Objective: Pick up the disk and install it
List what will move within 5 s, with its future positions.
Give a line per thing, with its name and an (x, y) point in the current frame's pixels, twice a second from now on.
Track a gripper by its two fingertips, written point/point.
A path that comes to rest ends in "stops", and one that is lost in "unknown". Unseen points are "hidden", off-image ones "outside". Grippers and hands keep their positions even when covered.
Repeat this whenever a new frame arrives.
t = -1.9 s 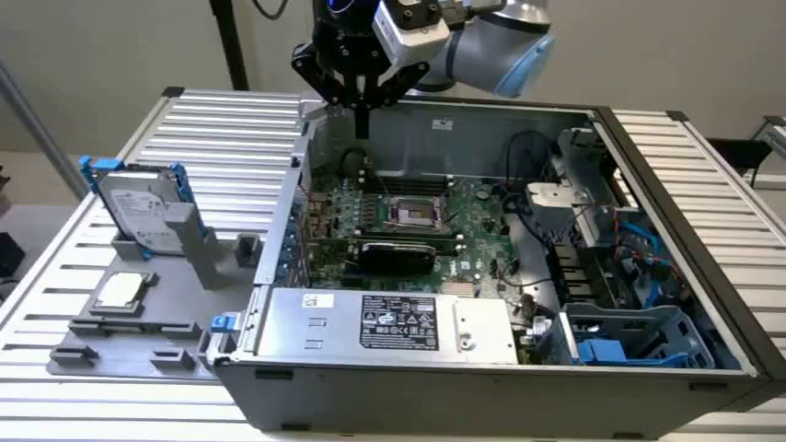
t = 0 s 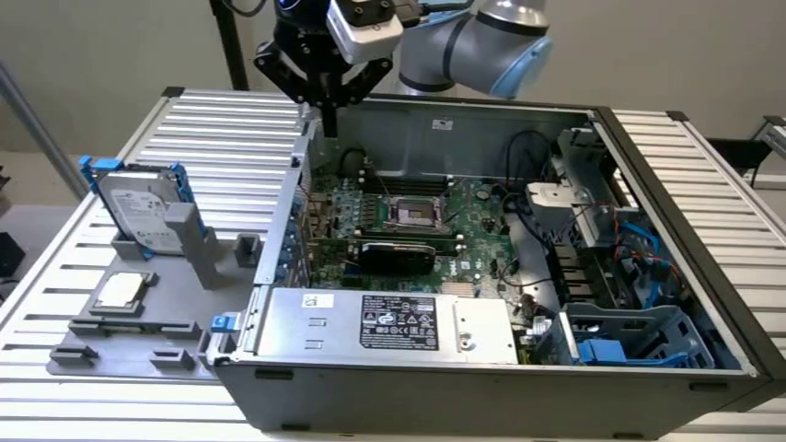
gripper: (339, 132)/(338, 132) (317, 131)/(317, 131) (296, 130)/(296, 130) (275, 129)/(275, 129) (254, 127)/(253, 127) (232, 126)/(232, 126) (211, 125)/(211, 125) (190, 123)/(189, 123) (169, 122)/(168, 122) (148, 121)/(147, 121) (126, 120)/(126, 120)

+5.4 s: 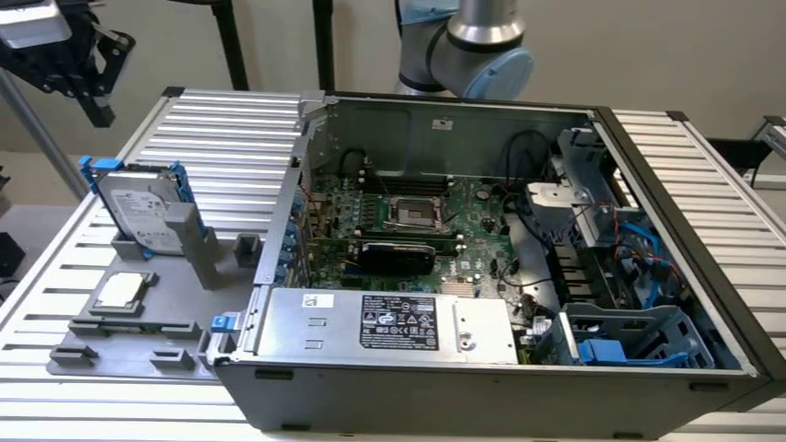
gripper: (110, 120)/(109, 120) (89, 121)/(89, 121) (79, 122)/(78, 122) stops

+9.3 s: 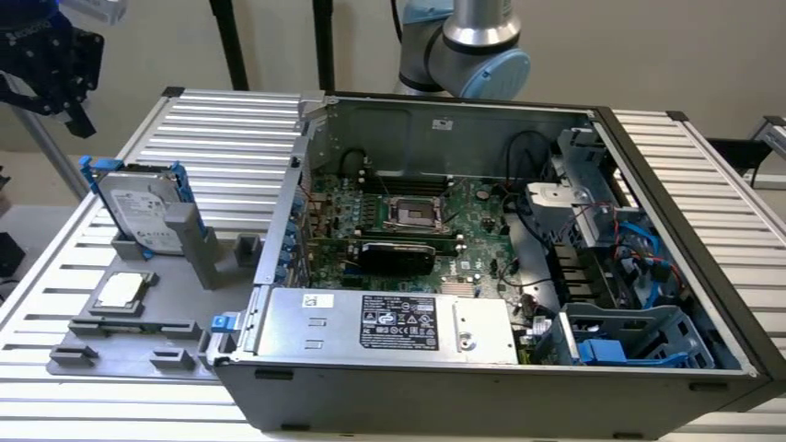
gripper: (85, 131)/(84, 131) (86, 131)/(86, 132) (87, 132)/(87, 132) (88, 133)/(87, 133) (88, 134)/(88, 134) (89, 135)/(89, 136) (94, 136)/(93, 136) (96, 137)/(96, 137) (94, 140)/(94, 140) (94, 139)/(91, 143) (97, 135)/(88, 150)

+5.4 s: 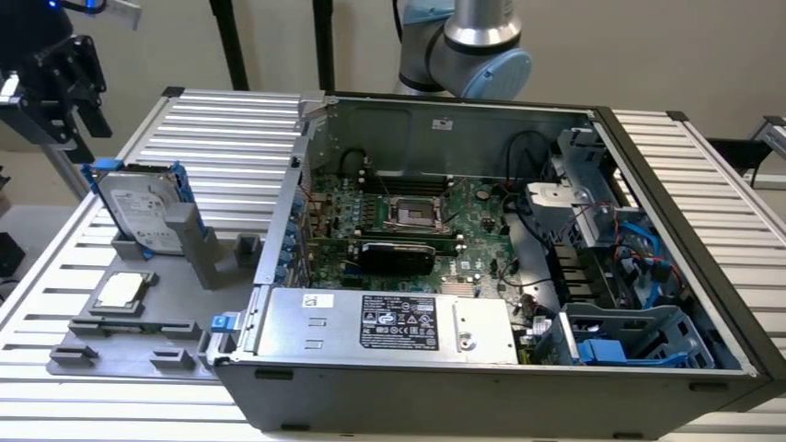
gripper: (100, 136)/(87, 157) (105, 140)/(90, 165) (109, 146)/(94, 171) (110, 147)/(95, 172) (111, 147)/(96, 172) (112, 148)/(98, 172) (114, 150)/(100, 175) (118, 156)/(103, 180) (121, 162)/(106, 186) (124, 167)/(109, 192) (127, 173)/(112, 197)

